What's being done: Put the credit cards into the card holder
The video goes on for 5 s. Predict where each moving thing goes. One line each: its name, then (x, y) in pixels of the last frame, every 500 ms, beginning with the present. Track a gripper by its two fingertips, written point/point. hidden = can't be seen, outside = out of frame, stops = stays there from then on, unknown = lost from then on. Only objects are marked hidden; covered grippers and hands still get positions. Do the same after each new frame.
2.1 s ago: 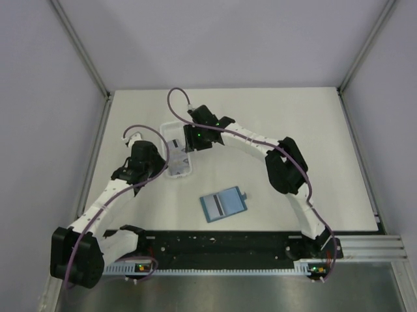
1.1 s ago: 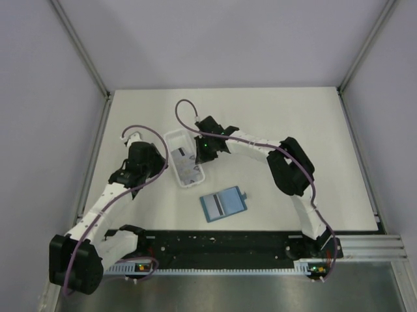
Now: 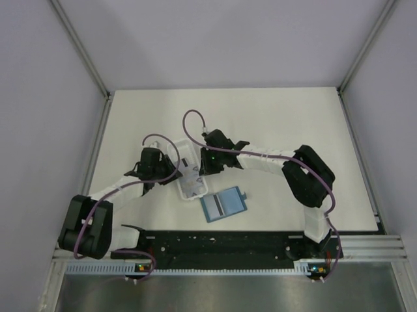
white plastic tray: (188, 170) (188, 167) (190, 165) (196, 171) (197, 173) (198, 175) (199, 177) (199, 174) (200, 170) (200, 170) (198, 174)
silver card with black stripe: (185, 167) (186, 164) (187, 162) (194, 168) (195, 170) (196, 172) (197, 174) (197, 172) (197, 169) (197, 168) (196, 172)
silver printed card: (192, 186) (191, 185) (190, 187) (195, 194) (195, 196) (195, 198) (195, 199) (196, 197) (197, 194) (197, 192) (196, 197)
robot's left gripper: (177, 177)/(181, 175) (177, 174)/(177, 174) (177, 170)/(177, 170) (186, 173)/(186, 173) (187, 178)/(187, 178) (188, 178)/(188, 178) (187, 177)/(187, 177) (189, 174)/(189, 174) (189, 171)/(190, 171) (190, 171)/(190, 171) (188, 175)/(188, 175)
robot's right gripper: (200, 175)/(202, 174) (199, 168)/(205, 166) (197, 173)/(204, 165) (200, 178)/(205, 168) (204, 181)/(209, 171) (204, 181)/(208, 173) (202, 182)/(204, 176) (201, 186)/(202, 184) (199, 190)/(201, 186) (201, 177)/(206, 168) (199, 184)/(203, 176)

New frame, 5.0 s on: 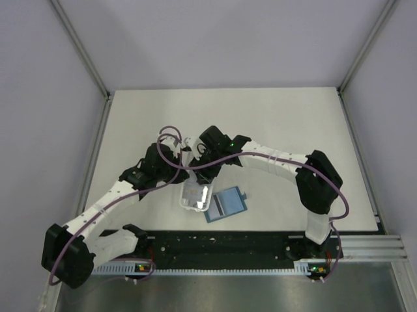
silver card with black stripe: (196, 172) (195, 171) (196, 169) (198, 165) (199, 165) (198, 170) (197, 176) (196, 178) (195, 179) (194, 178) (196, 185)
silver printed card: (195, 197) (195, 195) (197, 194) (199, 188) (199, 187) (198, 193) (196, 198) (196, 201) (195, 202) (195, 199) (197, 194)
robot's right gripper: (199, 184)/(203, 176) (196, 191)/(199, 184) (195, 194)/(198, 188) (194, 168)/(202, 164) (195, 151)/(205, 148) (196, 157)/(203, 155) (198, 168)/(203, 165) (198, 168)/(202, 166) (196, 171)/(199, 170) (196, 182)/(198, 181) (196, 192)/(199, 191)

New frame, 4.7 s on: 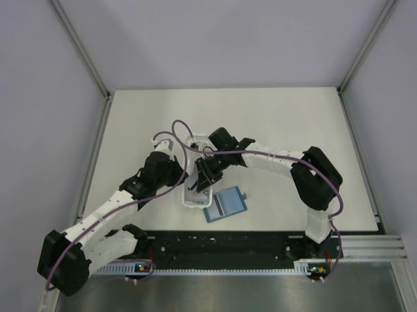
white plastic tray: (197, 171) (197, 170) (193, 169) (181, 166) (175, 166) stops
silver card with black stripe: (194, 179) (197, 188) (201, 187) (203, 174) (198, 166) (197, 158) (196, 154) (196, 157) (198, 159) stops
silver printed card: (197, 194) (197, 194) (194, 191) (187, 185) (182, 182) stops
robot's left gripper: (186, 174)/(186, 174) (185, 173)/(185, 173) (182, 173)/(182, 173) (170, 174)/(171, 173) (157, 169)/(167, 162) (172, 162)/(180, 158) (180, 159)/(187, 156) (185, 155)/(185, 155) (187, 156)/(187, 156) stops
robot's right gripper: (197, 192)/(199, 190) (197, 191)/(198, 190) (199, 189)/(199, 189) (202, 171)/(202, 171) (197, 162)/(198, 162) (197, 149)/(197, 149) (195, 150)/(195, 150) (193, 153)/(193, 153) (196, 156)/(197, 156) (202, 156)/(203, 156) (205, 155)/(206, 156)

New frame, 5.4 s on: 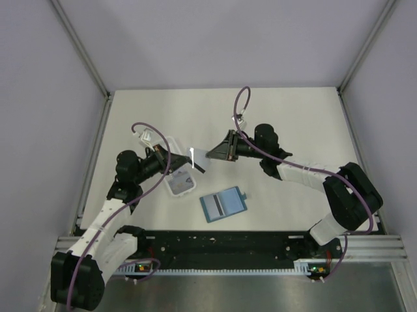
silver card with black stripe: (199, 161) (198, 162) (189, 166) (178, 170) (180, 164) (191, 158) (201, 144) (199, 148) (198, 152) (201, 159) (212, 171)
robot's left gripper: (188, 158)/(188, 158) (186, 157)/(186, 157) (175, 168)/(175, 168) (164, 173)/(166, 172) (155, 180)/(160, 176) (162, 164)/(171, 158) (178, 151)/(183, 148) (184, 149)/(186, 147) (188, 149)/(188, 149) (195, 153)/(195, 153) (212, 169)/(212, 169)
robot's right gripper: (206, 154)/(207, 155) (204, 154)/(204, 154) (192, 163)/(192, 163) (186, 165)/(186, 165) (186, 162)/(186, 162) (199, 155)/(199, 155) (211, 144)/(211, 144) (207, 149)/(207, 149) (203, 154)/(203, 154) (214, 158)/(219, 154) (219, 179)/(223, 173)

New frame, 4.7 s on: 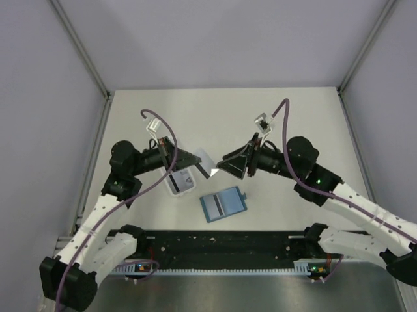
silver card with black stripe: (205, 163) (215, 175) (220, 181) (230, 178) (238, 178) (244, 187) (252, 194) (258, 198) (257, 201) (254, 202) (252, 202)
robot's left gripper: (202, 160)/(202, 160) (214, 170)/(214, 170) (219, 175)/(219, 175) (217, 171)/(220, 175) (206, 190)/(213, 191) (199, 201)/(203, 201) (201, 202)/(202, 202) (207, 195)/(208, 195) (229, 202)/(229, 202) (234, 204)/(234, 204) (234, 205)/(234, 205)
robot's right gripper: (217, 167)/(223, 160) (220, 181)/(223, 175) (221, 180)/(221, 179) (224, 175)/(224, 175) (238, 176)/(238, 176) (243, 188)/(243, 188) (251, 191)/(251, 191) (257, 196)/(257, 196) (255, 192)/(255, 192) (253, 202)/(253, 202) (250, 200)/(250, 200)

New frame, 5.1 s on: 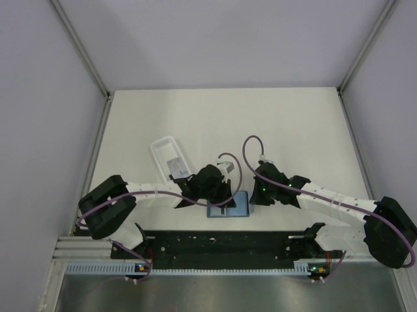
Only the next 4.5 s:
silver card with black stripe: (251, 202) (251, 202) (251, 202) (250, 202) (253, 200) (246, 199) (240, 199) stops
robot's left gripper: (235, 205)/(235, 205) (238, 204)/(238, 204) (237, 204)/(237, 204) (231, 205)/(231, 205) (226, 206)/(226, 206) stops
robot's right gripper: (251, 202)/(251, 202) (251, 201)/(251, 201) (251, 201)/(251, 201) (250, 201)/(250, 201) (251, 200)/(251, 200) (247, 191)/(247, 191) (236, 195)/(236, 195) (240, 198)/(240, 198) stops

